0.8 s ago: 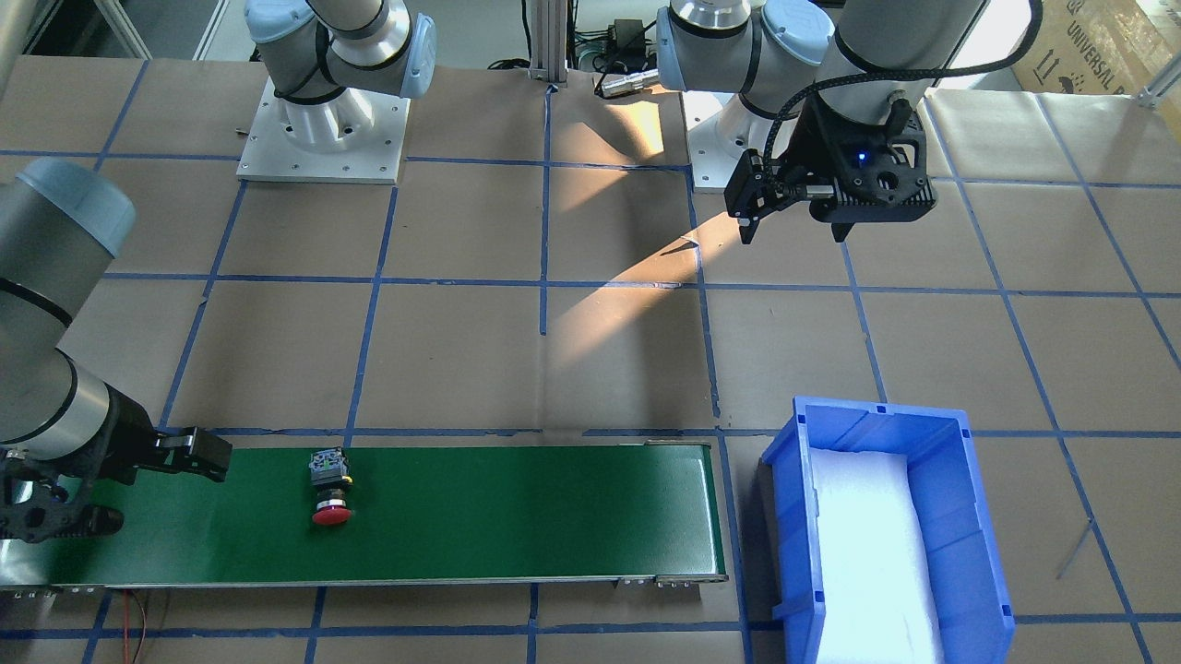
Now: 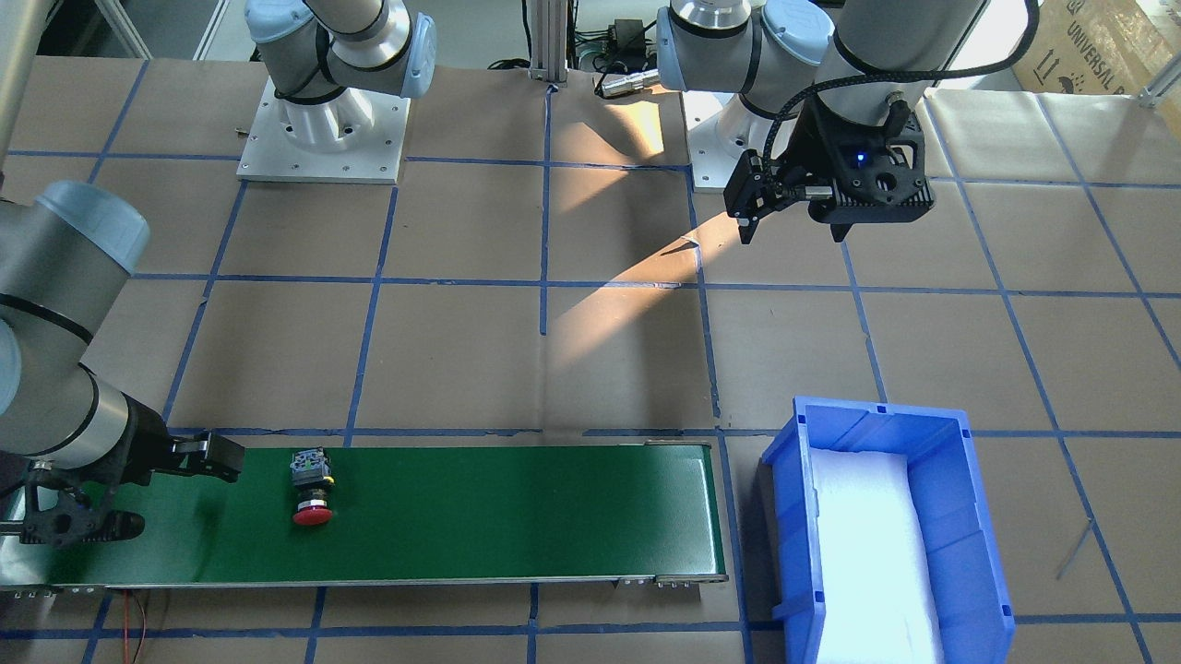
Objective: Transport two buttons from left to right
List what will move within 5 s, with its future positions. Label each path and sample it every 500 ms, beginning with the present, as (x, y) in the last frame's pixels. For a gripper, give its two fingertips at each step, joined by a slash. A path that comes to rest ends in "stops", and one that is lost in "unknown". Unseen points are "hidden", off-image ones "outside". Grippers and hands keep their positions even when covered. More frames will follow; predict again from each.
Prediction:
red push button with black body: (310, 487) (299, 487) (289, 487) (280, 487) (271, 487) hidden hidden hidden hidden hidden hidden
robot's right gripper: (233, 474)/(152, 477) (235, 474)/(155, 478) (244, 474)/(162, 476) (295, 472)/(213, 476) (307, 479)/(232, 483) (282, 475)/(247, 477) (144, 473)/(104, 477) outside outside outside outside

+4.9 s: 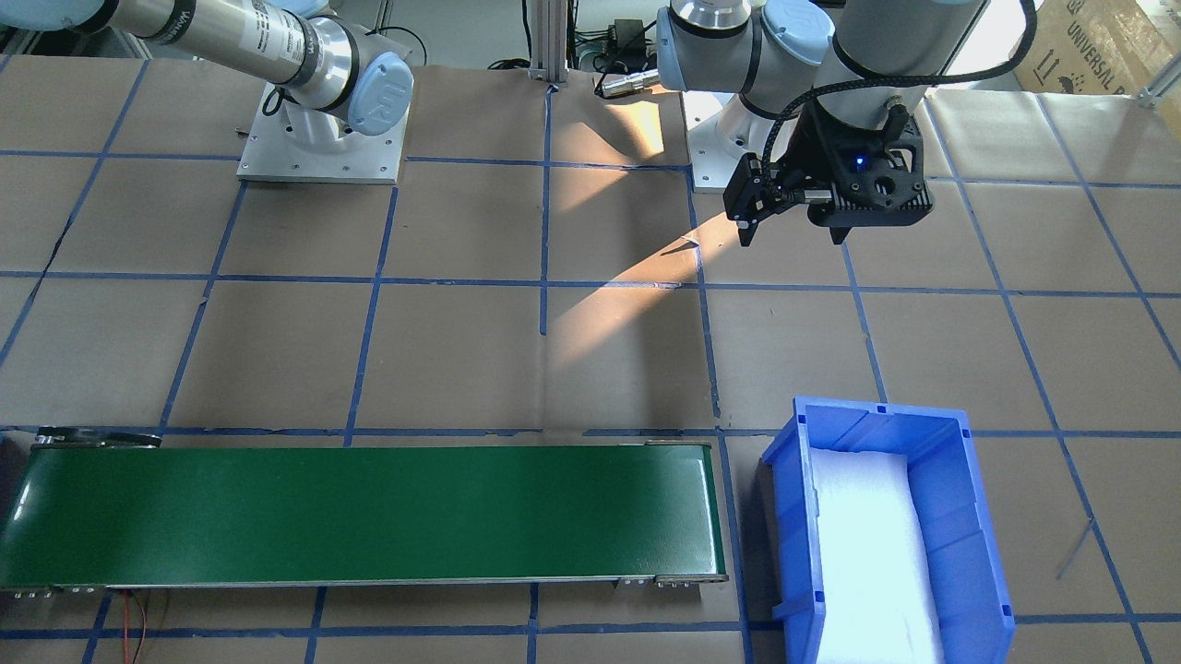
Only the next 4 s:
robot's right gripper: outside outside outside (7, 294)/outside (224, 292)/(111, 293) (313, 296)/(212, 293) (308, 296)/(209, 283) (335, 284)/(238, 273) (371, 283)/(277, 279)

